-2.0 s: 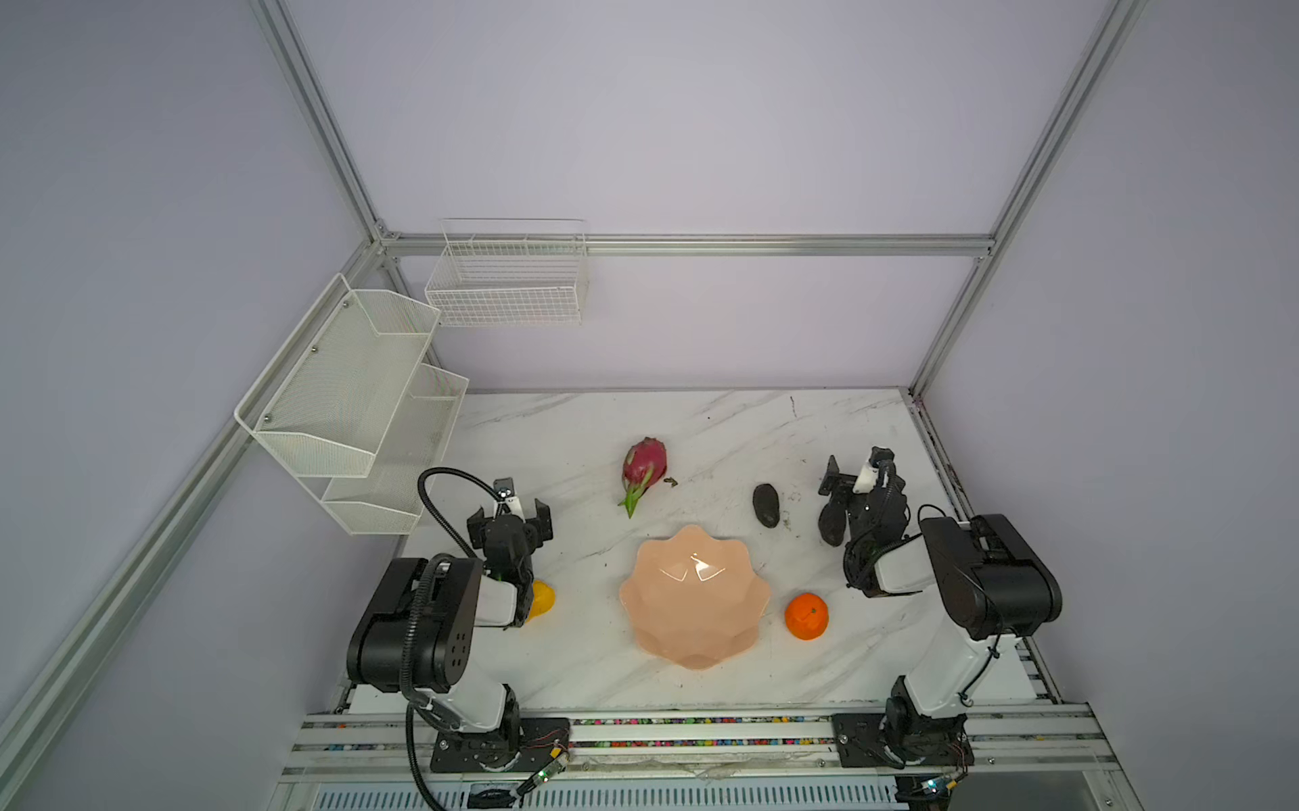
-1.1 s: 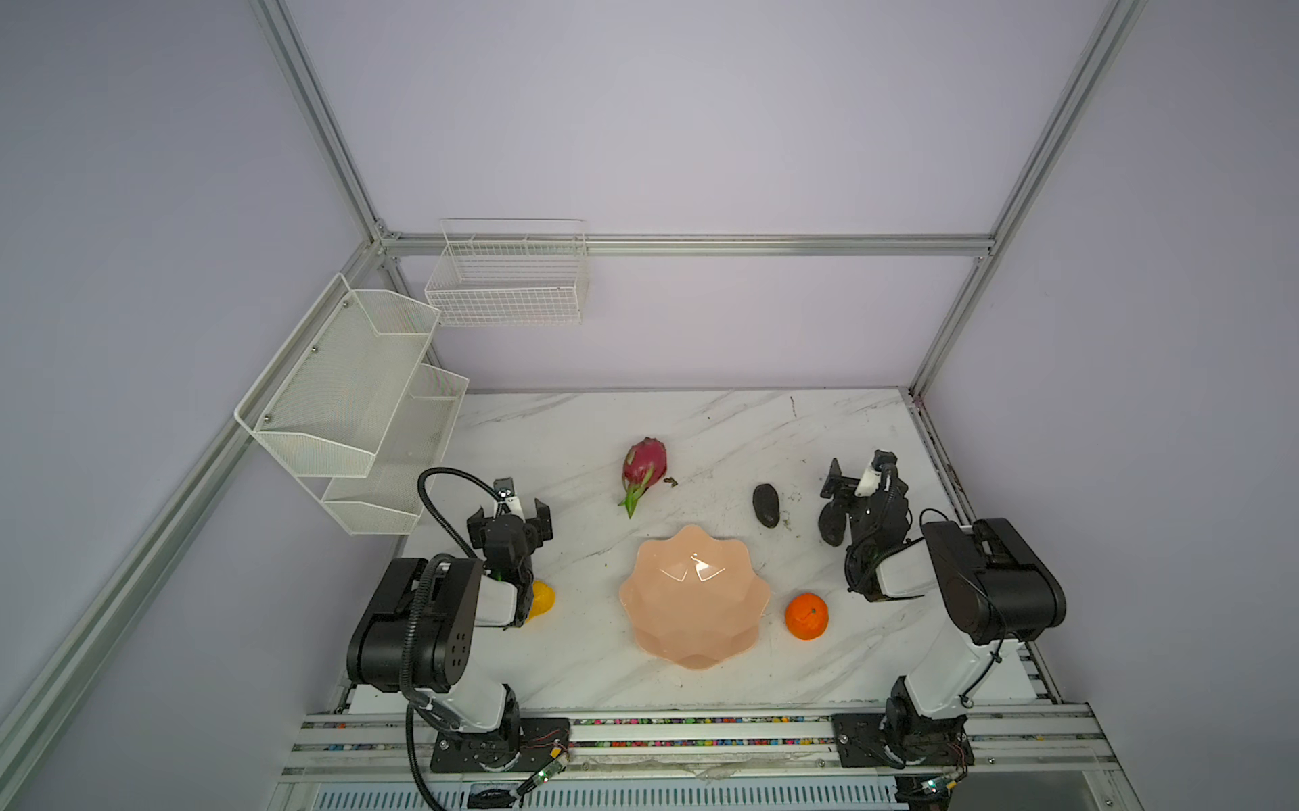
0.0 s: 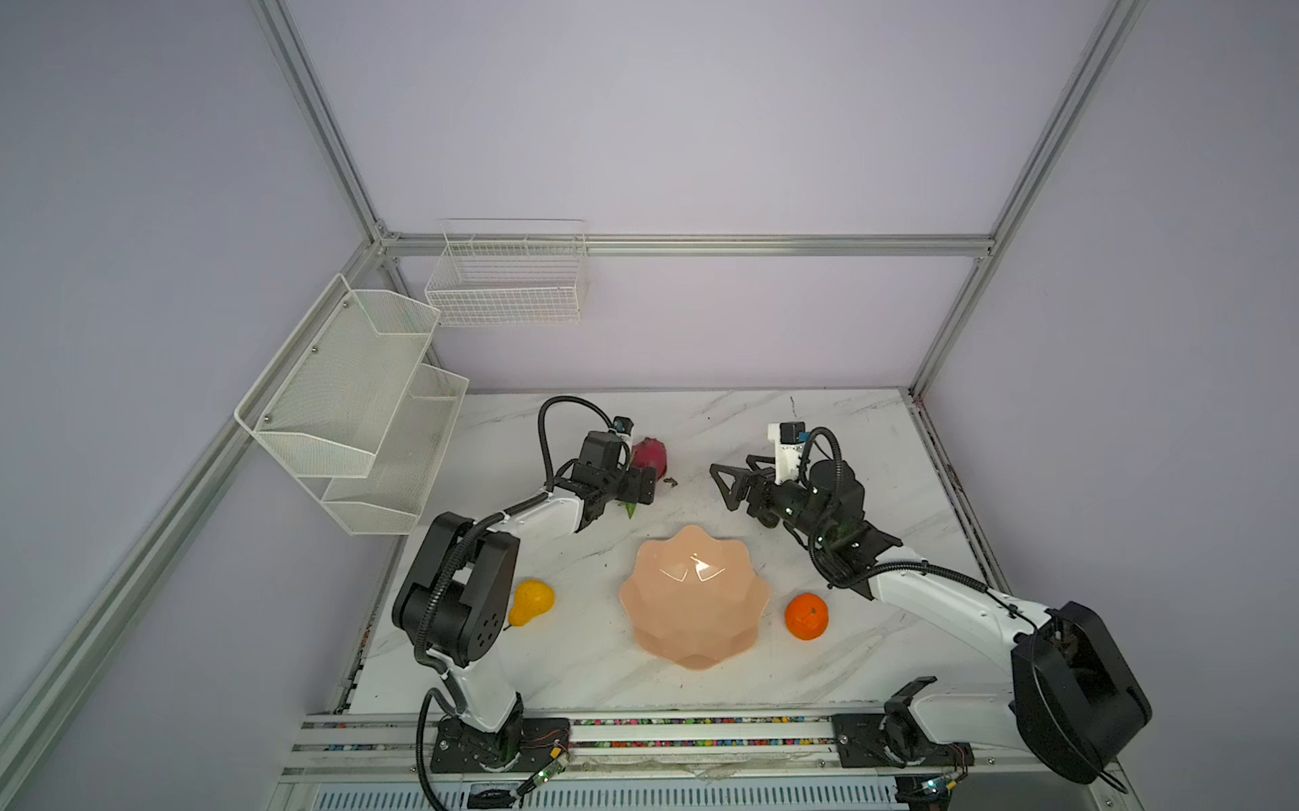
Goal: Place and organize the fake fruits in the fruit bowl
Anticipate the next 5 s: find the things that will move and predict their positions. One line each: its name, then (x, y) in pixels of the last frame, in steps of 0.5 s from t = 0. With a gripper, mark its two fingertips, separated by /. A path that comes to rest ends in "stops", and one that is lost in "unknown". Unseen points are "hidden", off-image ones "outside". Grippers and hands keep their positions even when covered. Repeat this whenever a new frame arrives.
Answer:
pink dragon fruit: (645, 470) (645, 469) (651, 463) (670, 489) (694, 588) (696, 598) stops
orange: (806, 616) (806, 616) (806, 616) (806, 616) (806, 616) (806, 616) (806, 616) (806, 616) (801, 618) (798, 616) (759, 558)
robot's left gripper: (611, 467)/(655, 476) (620, 462)/(662, 470) (629, 441)/(659, 447) (666, 475)/(697, 491) (684, 570)/(710, 597) (686, 580)/(712, 606) (682, 564)/(721, 604) (694, 571)/(727, 620) (699, 575)/(729, 625) (697, 565)/(729, 617) (661, 531)/(706, 573)
robot's right gripper: (712, 467)/(747, 459) (713, 472)/(750, 463) (715, 478)/(751, 468) (738, 497)/(774, 484) (751, 536)/(783, 524) (753, 544)/(787, 535) (784, 540)/(825, 552) (789, 578)/(836, 598) (782, 594)/(830, 613) (786, 600)/(819, 613) (748, 545)/(780, 549)

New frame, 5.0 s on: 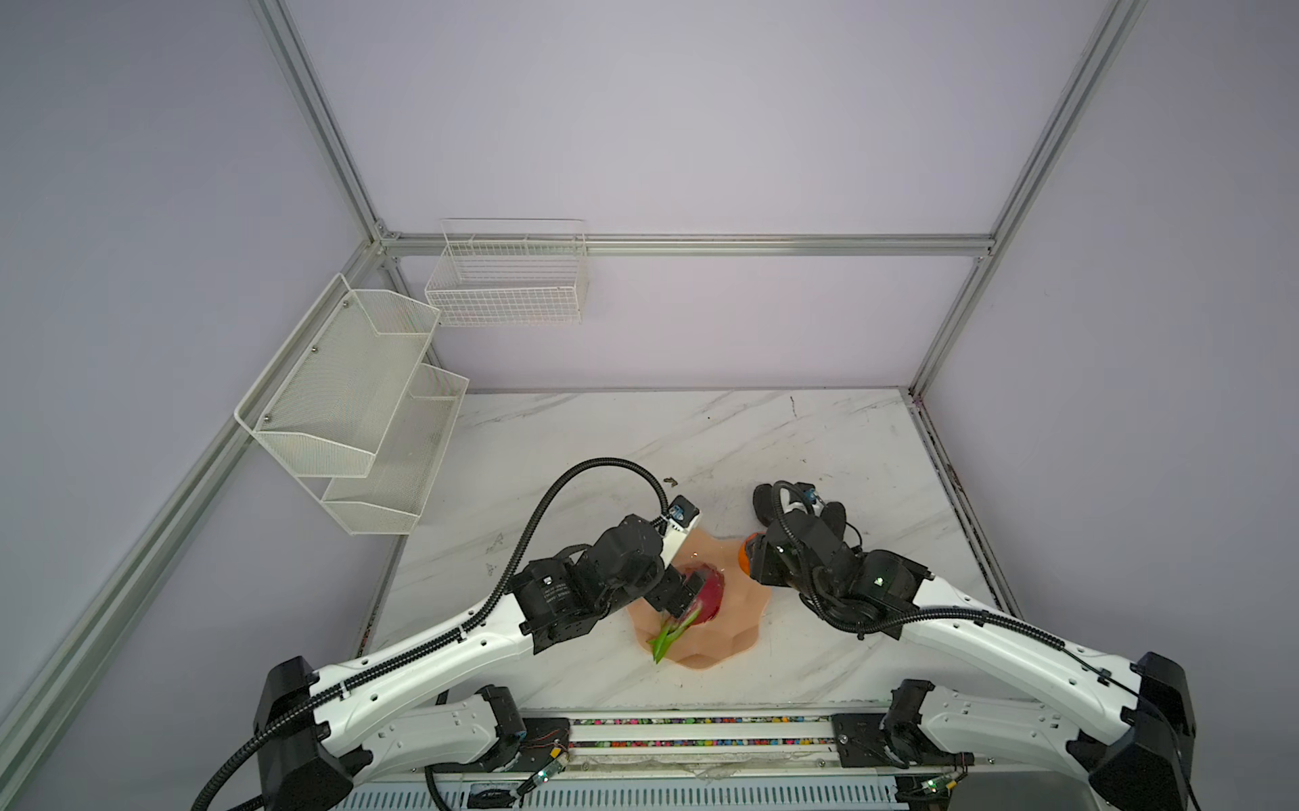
orange: (759, 558) (739, 588) stops
yellow pear: hidden hidden hidden hidden (533, 600) (541, 600) (555, 600) (558, 600) (564, 598) (609, 570) (637, 588)
robot's left gripper: (661, 531)/(706, 573) (633, 539)/(683, 572) (629, 542)/(680, 574) (605, 542)/(660, 566) (500, 586)/(556, 565) (516, 602)/(568, 580) (532, 599)/(582, 578) (541, 597)/(583, 580) (554, 593)/(583, 583) (602, 556)/(632, 557) (629, 577)/(659, 585)
robot's right gripper: (748, 545)/(780, 549) (727, 578)/(755, 577) (725, 584)/(758, 582) (719, 565)/(760, 560) (622, 573)/(659, 545) (610, 587)/(645, 555) (610, 587)/(645, 555) (615, 586)/(651, 554) (625, 575)/(663, 550) (686, 540)/(724, 530) (694, 545)/(732, 536)

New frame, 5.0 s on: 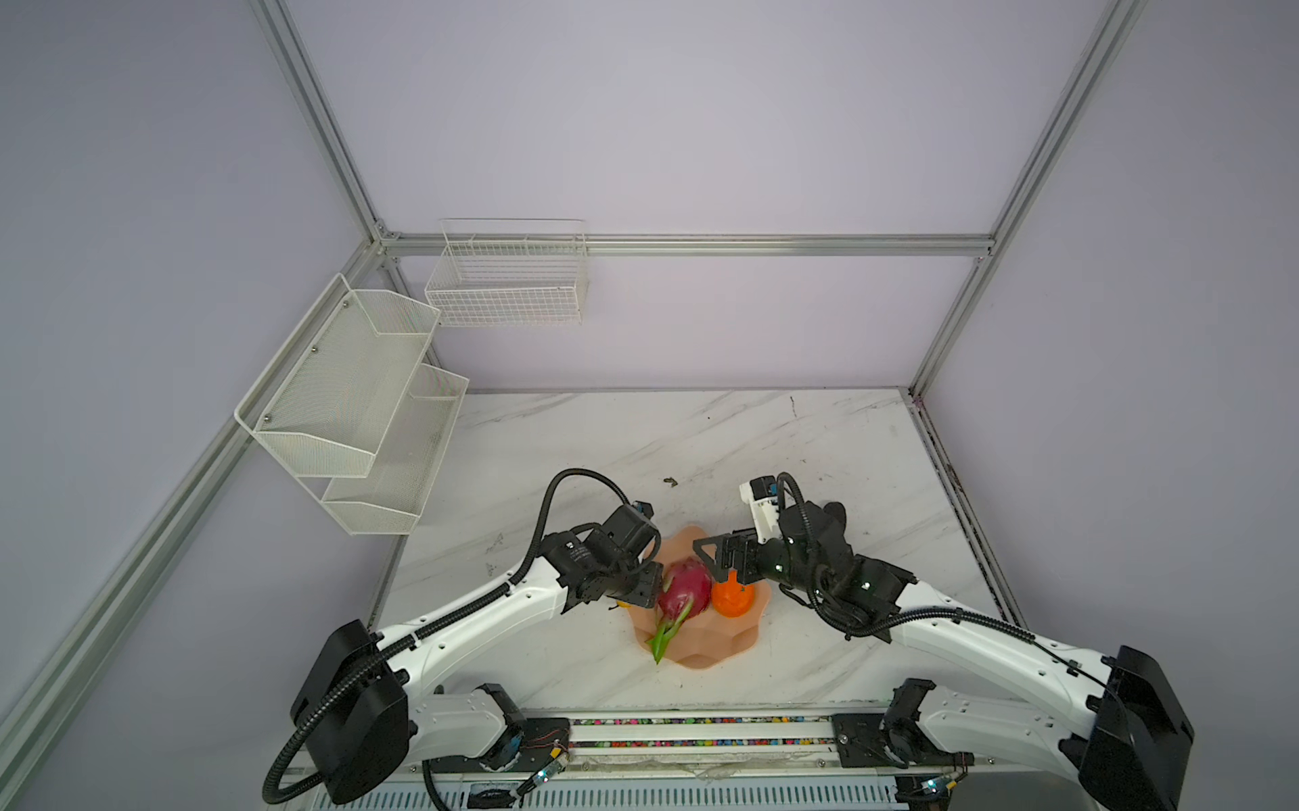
dark avocado: hidden hidden (765, 505) (765, 505) (757, 491) (740, 475) (702, 508) (701, 534) (703, 542) (712, 547) (714, 549)
robot's left gripper: (629, 577)/(659, 585) (627, 578)/(668, 591) (633, 558)/(678, 574) (649, 546)/(697, 569) (666, 532)/(713, 558) (661, 518)/(709, 543) (634, 503)/(686, 522) (627, 510)/(678, 526) (633, 512)/(683, 530) (634, 513)/(683, 531) (654, 522)/(700, 544)
robot's right gripper: (694, 545)/(732, 536) (700, 539)/(738, 531) (745, 505)/(787, 512) (763, 505)/(805, 512) (757, 505)/(787, 508) (753, 489)/(772, 487) (702, 537)/(714, 526) (703, 555)/(715, 541) (705, 562)/(718, 546) (703, 560)/(724, 536) (769, 500)/(810, 495)

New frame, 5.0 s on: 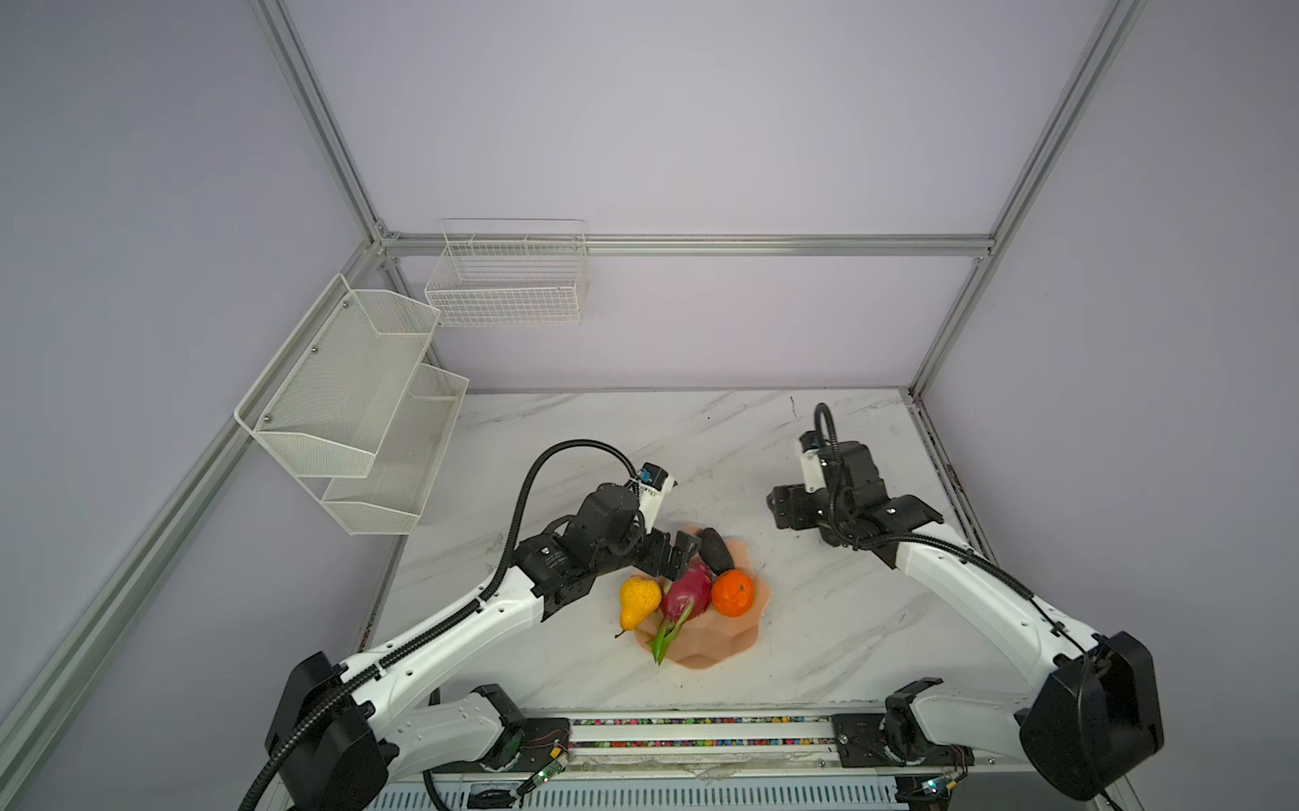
dark avocado: (832, 523) (832, 523) (832, 523) (828, 519) (750, 517) (720, 595) (718, 626) stops
robot's left gripper: (654, 522)/(700, 544) (677, 534)/(720, 562) (676, 527)/(720, 555) (670, 523)/(716, 549) (642, 524)/(691, 547) (628, 558)/(675, 583) (624, 558)/(671, 584) (624, 558)/(672, 584) (624, 558)/(672, 584) (624, 558)/(671, 583) (519, 504)/(581, 503)
robot's right gripper: (769, 500)/(810, 495) (830, 508)/(869, 523) (823, 513)/(855, 523) (819, 509)/(841, 515) (740, 498)/(759, 494) (703, 600)/(720, 589) (706, 629)/(725, 618) (704, 633)/(723, 622) (700, 632)/(720, 620) (690, 623)/(719, 604) (799, 451)/(847, 464)

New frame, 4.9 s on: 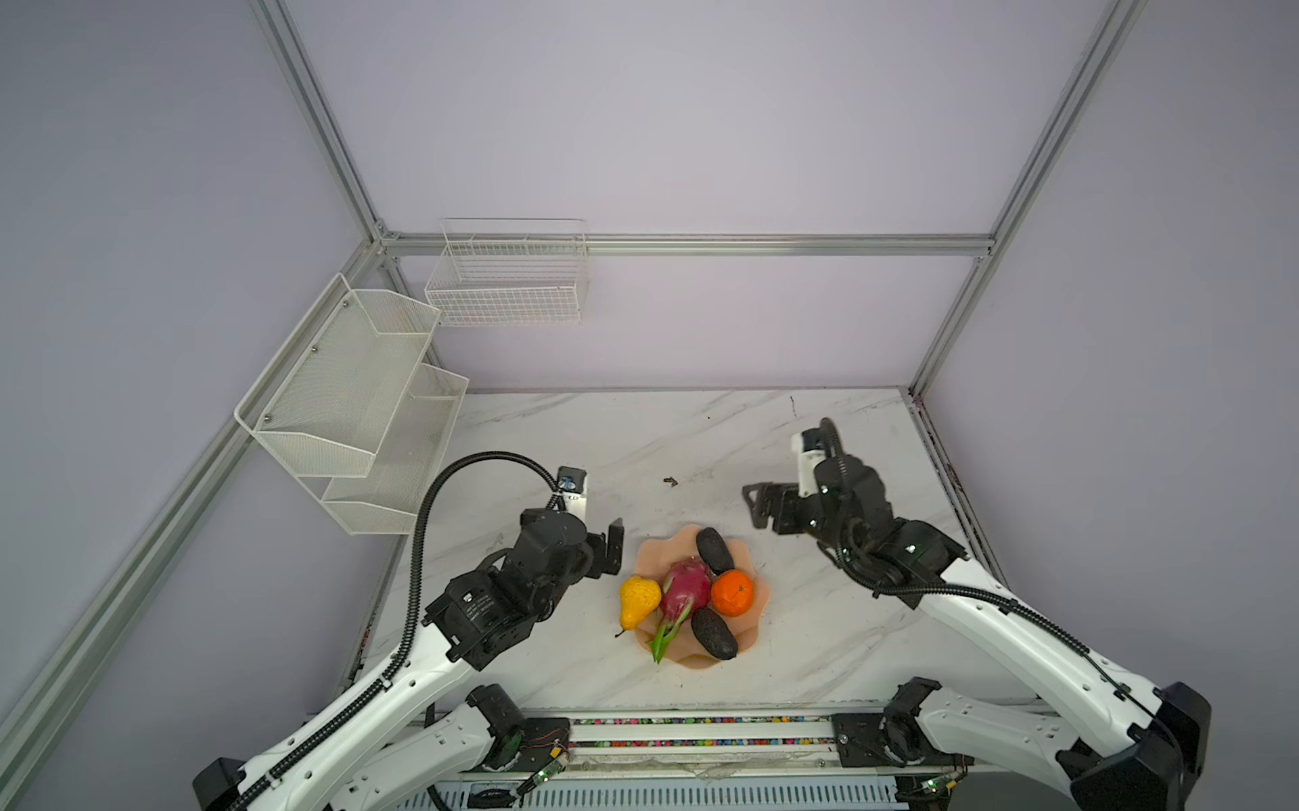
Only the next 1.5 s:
robot's left gripper: (559, 510)/(618, 522) (462, 538)/(517, 520) (493, 518)/(544, 512) (490, 510)/(541, 504)
robot's right gripper: (745, 490)/(792, 489) (873, 486)/(917, 512) (847, 471)/(895, 483) (823, 463)/(873, 468)

